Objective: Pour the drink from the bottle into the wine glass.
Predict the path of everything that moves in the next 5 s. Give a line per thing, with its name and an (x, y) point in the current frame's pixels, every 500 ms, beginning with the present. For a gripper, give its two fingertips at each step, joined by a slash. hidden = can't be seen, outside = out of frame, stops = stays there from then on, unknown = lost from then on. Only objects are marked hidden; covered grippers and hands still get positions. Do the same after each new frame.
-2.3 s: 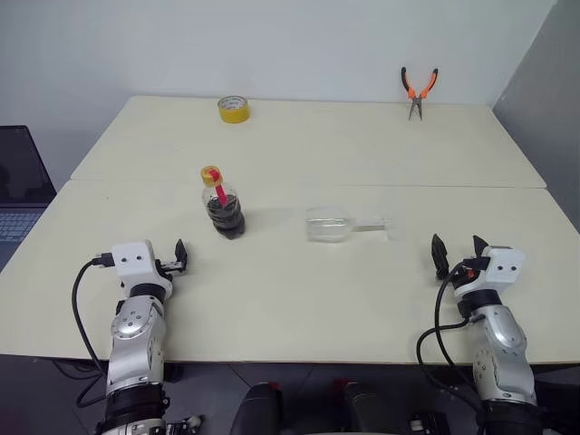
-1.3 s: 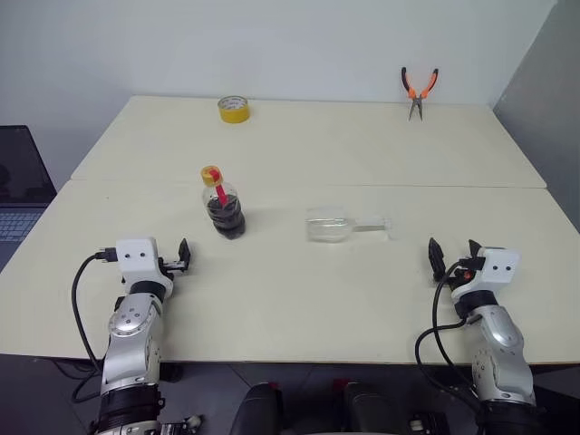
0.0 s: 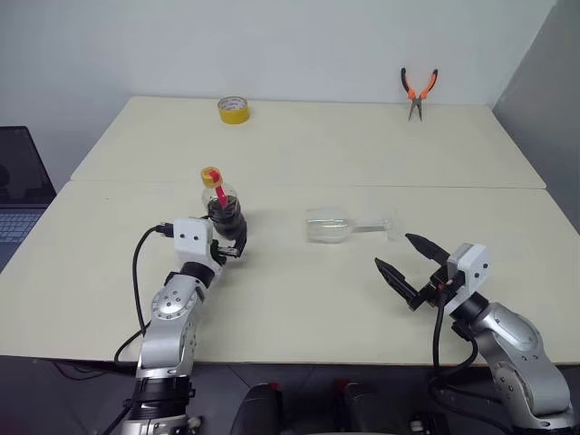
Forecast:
plastic bottle of dark drink: (223, 206) (223, 206) (225, 204) (226, 204) (229, 206) (232, 209) (241, 207) (252, 207) (256, 208) stops
yellow bottle cap: (211, 176) (211, 176) (215, 174) (215, 174) (219, 177) (225, 180) (239, 178) (251, 178) (258, 179) stops
left gripper: (207, 217)/(245, 223) (213, 211)/(249, 217) (215, 209)/(244, 211) (215, 208)/(242, 209) (218, 210)/(245, 213) (222, 212)/(249, 217) (231, 209)/(257, 216) (239, 209)/(264, 217) (244, 210)/(268, 219) stops
right gripper: (375, 257)/(405, 234) (372, 251)/(402, 228) (369, 247)/(399, 224) (366, 246)/(397, 223) (360, 241)/(391, 216) (354, 234)/(386, 208) (324, 215)/(358, 190) (272, 198)/(310, 176) (241, 184)/(281, 166) (242, 179)/(270, 167) (247, 182)/(263, 171)

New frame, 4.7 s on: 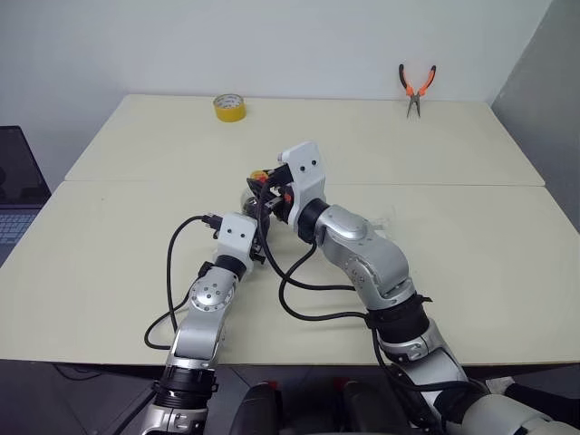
right gripper: (246, 179)/(266, 169) (248, 184)/(261, 172) (246, 190)/(258, 172) (245, 207)/(268, 184) (239, 184)/(267, 167) (245, 186)/(268, 173) (248, 185)/(263, 174) (250, 186)/(262, 169) (254, 196)/(274, 172) (249, 193)/(273, 171) (255, 188)/(280, 170)

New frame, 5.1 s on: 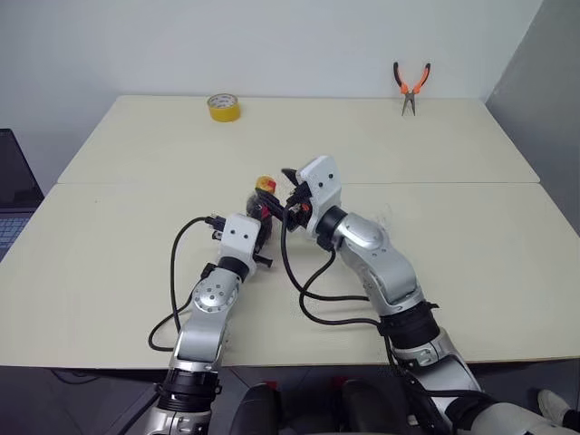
plastic bottle of dark drink: (261, 211) (267, 214) (262, 212) (259, 212) (262, 211) (263, 212) (260, 211) (260, 211) (263, 211) (265, 209) (250, 203)
yellow bottle cap: (266, 186) (273, 188) (266, 185) (263, 184) (266, 185) (268, 185) (263, 185) (264, 184) (268, 184) (295, 177) (344, 167)
left gripper: (248, 213)/(272, 221) (253, 215)/(276, 225) (249, 214)/(272, 222) (247, 214)/(270, 222) (249, 213)/(272, 222) (250, 213)/(273, 222) (247, 213)/(271, 221) (248, 213)/(271, 221) (250, 212)/(274, 221) (252, 211)/(275, 220) (238, 207)/(263, 212)
right gripper: (256, 188)/(281, 169) (262, 190)/(288, 172) (253, 186)/(279, 165) (248, 183)/(274, 162) (254, 183)/(279, 163) (271, 188)/(297, 170) (277, 190)/(302, 171) (249, 184)/(274, 163) (257, 183)/(284, 163) (280, 191)/(305, 173) (288, 207)/(311, 186)

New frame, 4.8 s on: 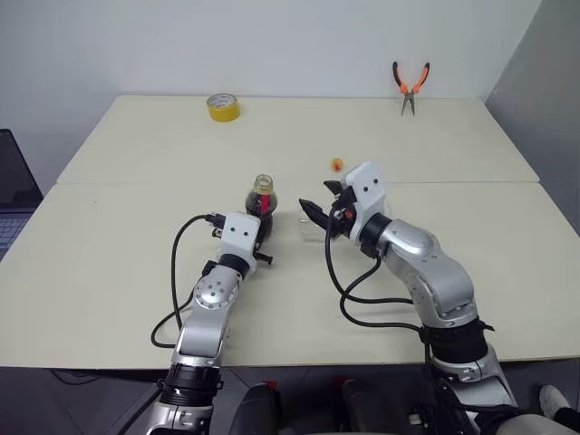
plastic bottle of dark drink: (261, 208) (228, 191) (212, 189) (195, 186) stops
yellow bottle cap: (337, 165) (359, 172) stops
clear wine glass: (341, 225) (341, 225) (341, 225) (341, 225) (341, 225) (341, 225) (341, 225) (338, 217) (325, 176) (312, 179) (303, 197)
left gripper: (248, 211)/(272, 218) (217, 198)/(245, 199) (200, 193)/(227, 193) (183, 188)/(209, 188) (199, 213)/(231, 219) (232, 243)/(265, 259) (252, 223)/(280, 247) (260, 225)/(286, 250) (252, 233)/(278, 256) (239, 234)/(264, 259) (232, 230)/(256, 256)
right gripper: (299, 198)/(324, 182) (266, 225)/(287, 195) (273, 226)/(294, 197) (280, 227)/(300, 198) (310, 231)/(331, 204) (355, 239)/(372, 212) (358, 234)/(368, 209) (357, 220)/(366, 197) (343, 194)/(349, 183) (317, 203)/(325, 199) (301, 219)/(311, 217)

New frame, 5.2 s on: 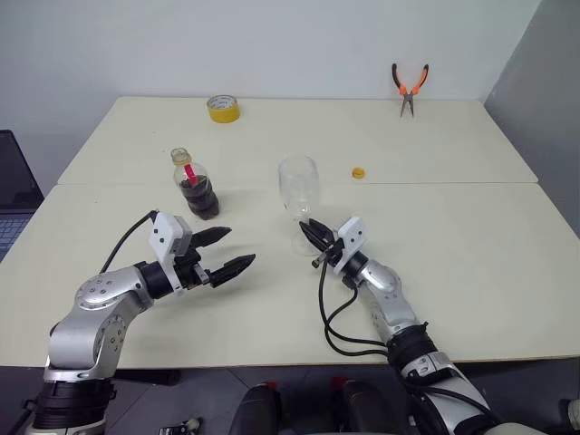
plastic bottle of dark drink: (197, 185) (197, 185) (197, 185) (197, 185) (197, 185) (197, 185) (197, 185) (198, 185) (202, 185) (203, 184) (212, 181)
clear wine glass: (301, 200) (304, 207) (308, 209) (312, 209) (312, 209) (312, 209) (312, 209) (317, 209) stops
left gripper: (232, 228)/(256, 254) (235, 229)/(259, 255) (237, 229)/(261, 255) (220, 223)/(249, 244) (227, 219)/(256, 244) (213, 211)/(246, 231) (195, 201)/(232, 216) (177, 194)/(219, 204) (180, 191)/(222, 197) (184, 185)/(222, 190) (199, 181)/(226, 185)
right gripper: (299, 221)/(309, 218) (297, 233)/(314, 220) (296, 244)/(319, 222) (314, 269)/(336, 240) (326, 284)/(349, 248) (329, 285)/(351, 247) (329, 285)/(351, 245) (330, 286)/(351, 246) (325, 281)/(346, 239) (324, 268)/(348, 227) (324, 262)/(348, 223)

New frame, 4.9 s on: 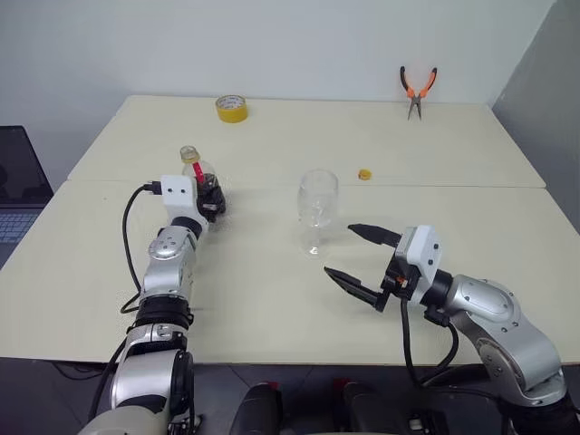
plastic bottle of dark drink: (203, 183) (248, 172) (287, 160) (285, 153) (284, 146) (285, 138) (280, 140) (280, 136) stops
left gripper: (190, 184)/(218, 187) (234, 171)/(257, 180) (272, 157)/(289, 171) (276, 146)/(283, 162) (280, 135)/(277, 152) (287, 126)/(281, 144) (284, 128)/(277, 146) (283, 123)/(277, 142) (284, 120)/(277, 139) stops
right gripper: (324, 266)/(347, 227) (325, 246)/(354, 209) (328, 221)/(362, 189) (322, 219)/(355, 189) (315, 217)/(349, 188) (314, 222)/(346, 192) stops

